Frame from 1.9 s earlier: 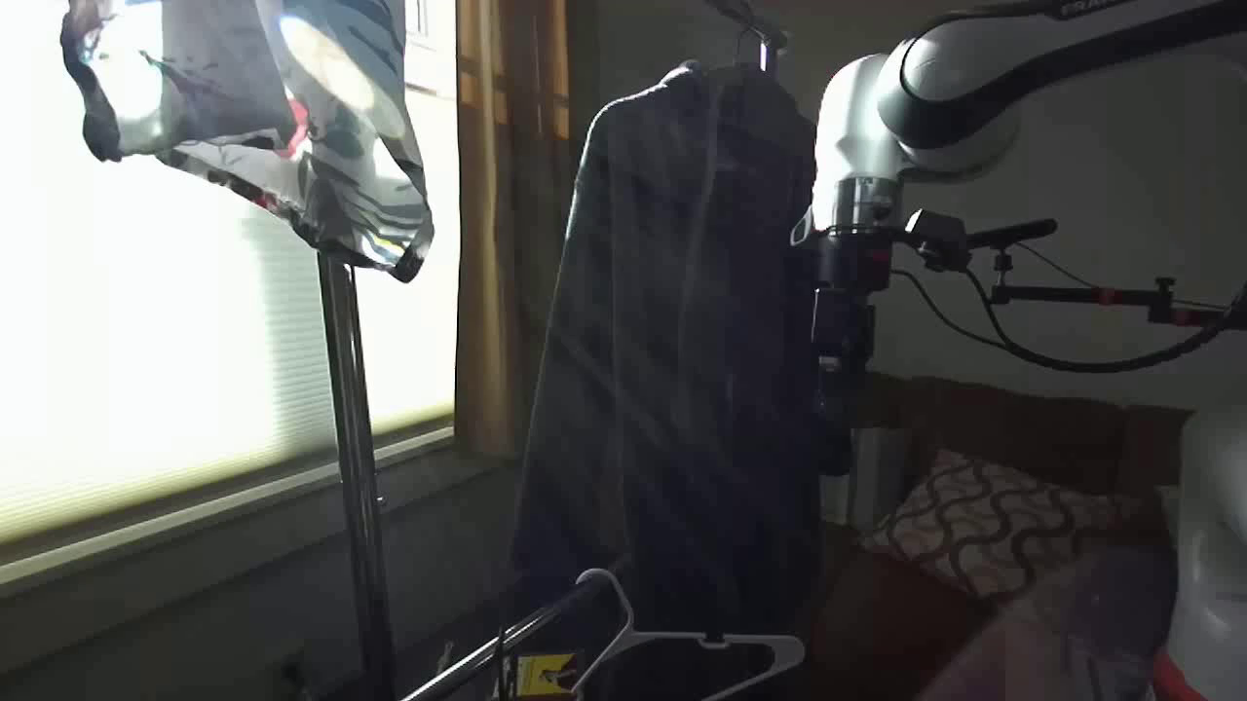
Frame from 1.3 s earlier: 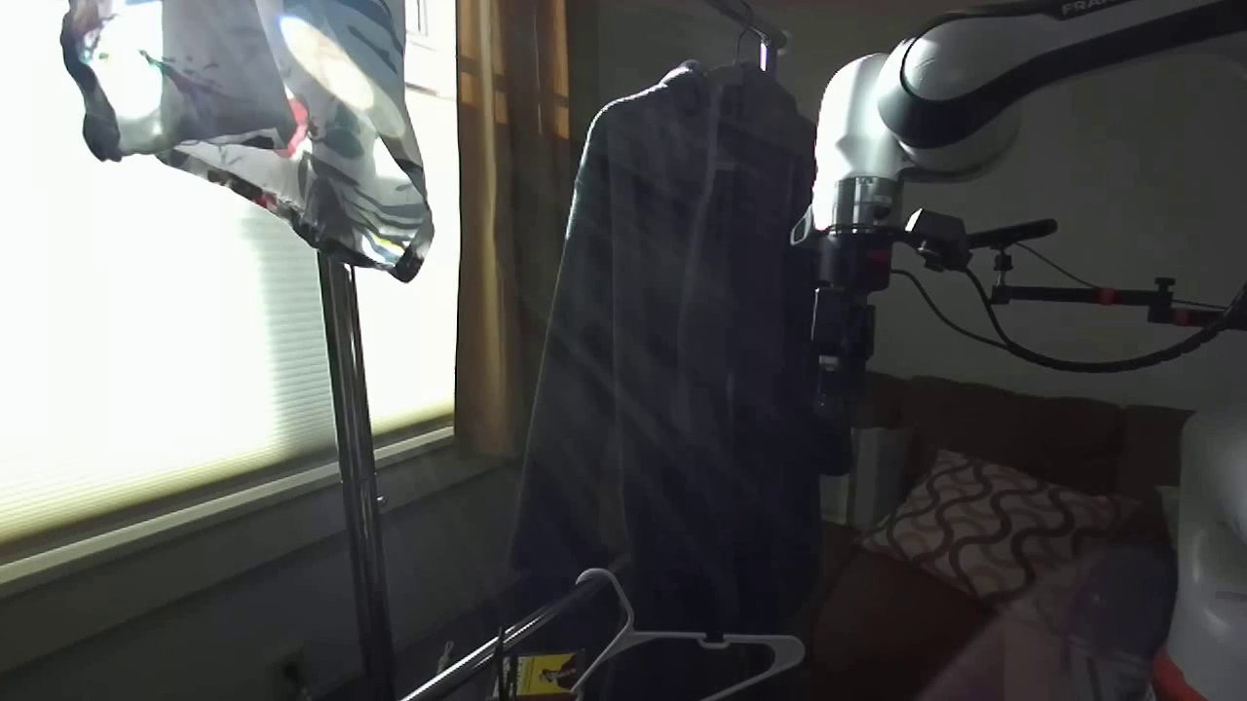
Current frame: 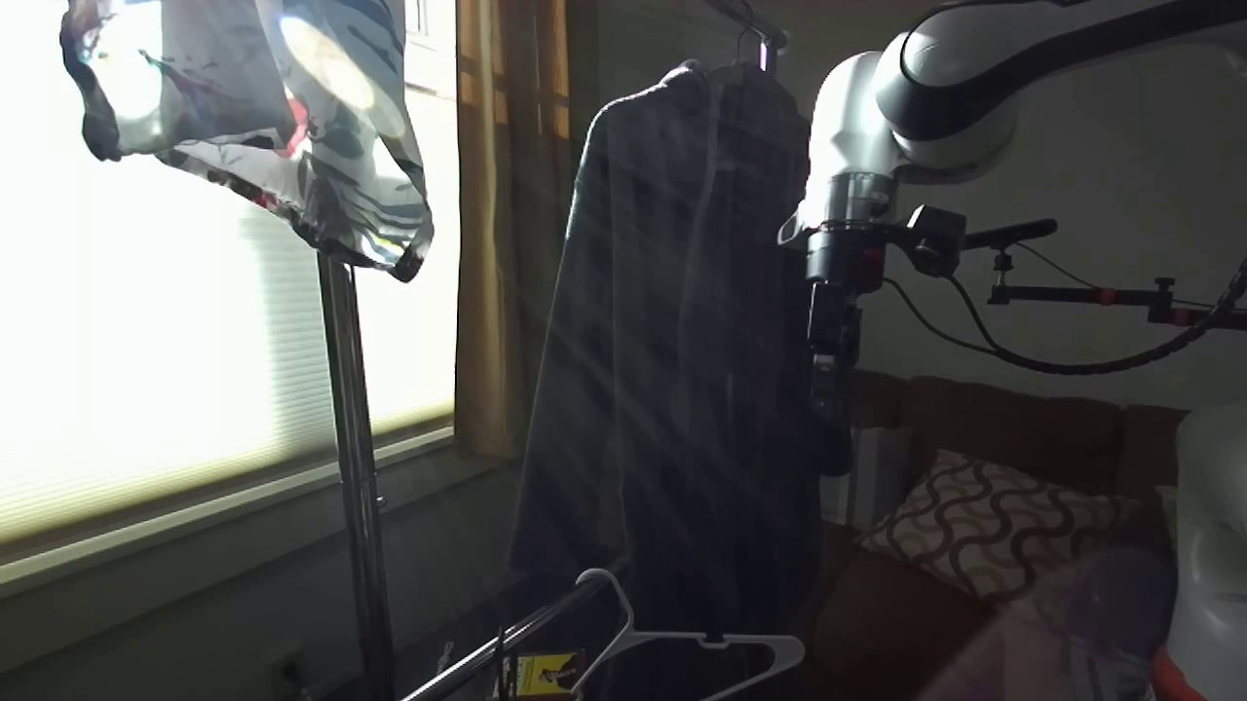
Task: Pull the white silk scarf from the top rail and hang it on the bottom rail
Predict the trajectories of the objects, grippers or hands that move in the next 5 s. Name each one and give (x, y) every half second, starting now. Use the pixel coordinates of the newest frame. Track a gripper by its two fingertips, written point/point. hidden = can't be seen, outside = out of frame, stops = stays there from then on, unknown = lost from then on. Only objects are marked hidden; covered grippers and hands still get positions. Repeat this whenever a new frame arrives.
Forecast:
white floral silk scarf: (263, 97) (263, 97) (263, 97) (263, 97) (263, 97) (263, 97) (263, 97) (265, 97) (315, 136) (370, 271) (530, 528)
gripper: (837, 400)/(823, 398) (745, 420)/(752, 398) (593, 301)/(591, 253) (472, 270)/(444, 224) (432, 289)/(393, 249) (430, 269)/(408, 220) (403, 273)/(392, 242) (387, 276)/(386, 273) (434, 333)/(433, 332) (548, 399)/(547, 399) (599, 424)/(597, 423)

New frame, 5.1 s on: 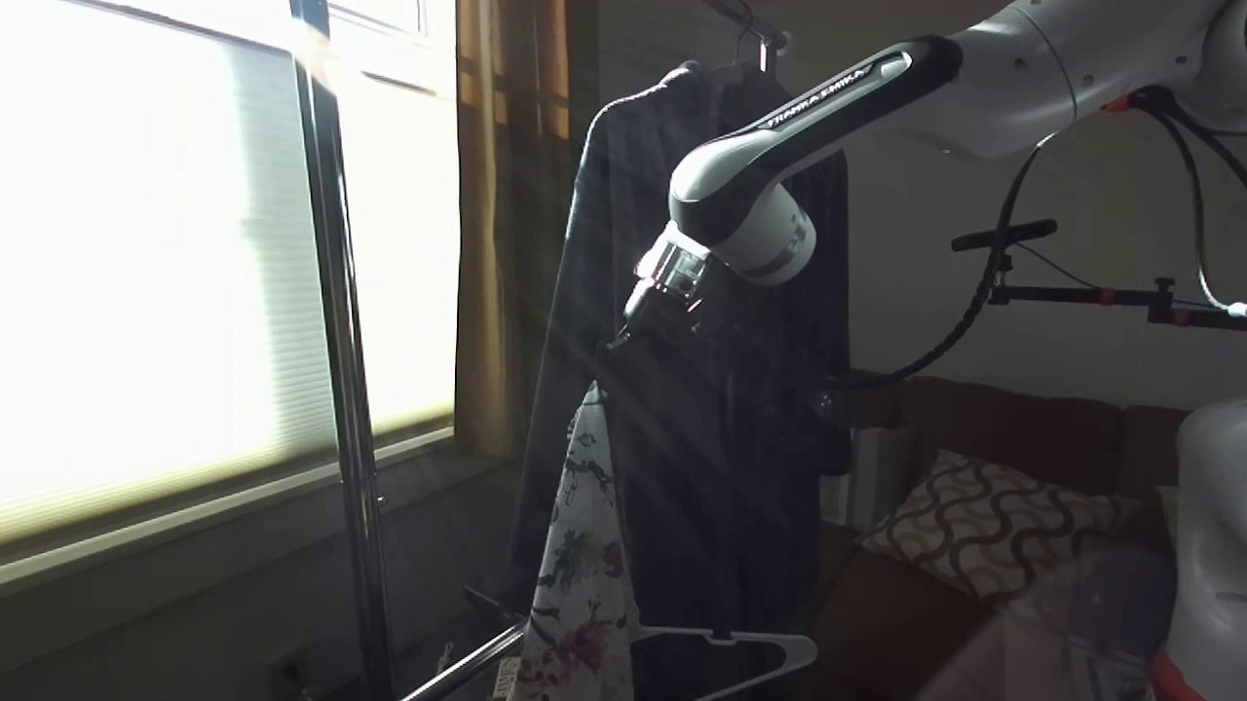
white floral silk scarf: (581, 604) (564, 564) (514, 478) (503, 411) (446, 370) (429, 473) (484, 542) (519, 600) (511, 619) (527, 641) (543, 663)
gripper: (598, 418)/(596, 418) (533, 344)/(531, 343) (511, 231)/(509, 229) (488, 95)/(486, 91) (429, 87)/(427, 83) (434, 224)/(431, 222) (492, 330)/(490, 329) (540, 407)/(537, 406) (517, 470)/(515, 469) (634, 626)/(632, 626) outside

